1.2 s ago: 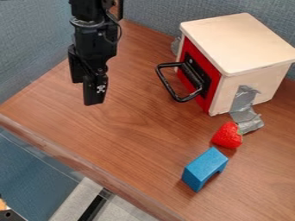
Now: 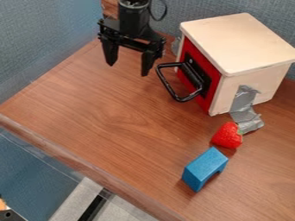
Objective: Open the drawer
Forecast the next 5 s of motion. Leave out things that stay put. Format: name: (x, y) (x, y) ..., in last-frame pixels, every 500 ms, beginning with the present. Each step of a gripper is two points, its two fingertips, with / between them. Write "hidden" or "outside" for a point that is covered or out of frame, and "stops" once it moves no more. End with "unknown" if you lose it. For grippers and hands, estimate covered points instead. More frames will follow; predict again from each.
red-fronted wooden drawer: (220, 71) (220, 71) (220, 71) (220, 71) (220, 71) (215, 72) (205, 74) (190, 77) (180, 79) (176, 81) (174, 82)
black robot gripper: (111, 66)/(144, 76) (124, 74)/(157, 78) (136, 82)/(170, 80) (145, 87)/(177, 83) (147, 94)/(174, 90) (147, 98)/(165, 95) (141, 99)/(152, 98) (126, 100)/(136, 98) (115, 101)/(125, 100) (110, 104)/(121, 102) (109, 106)/(119, 104)

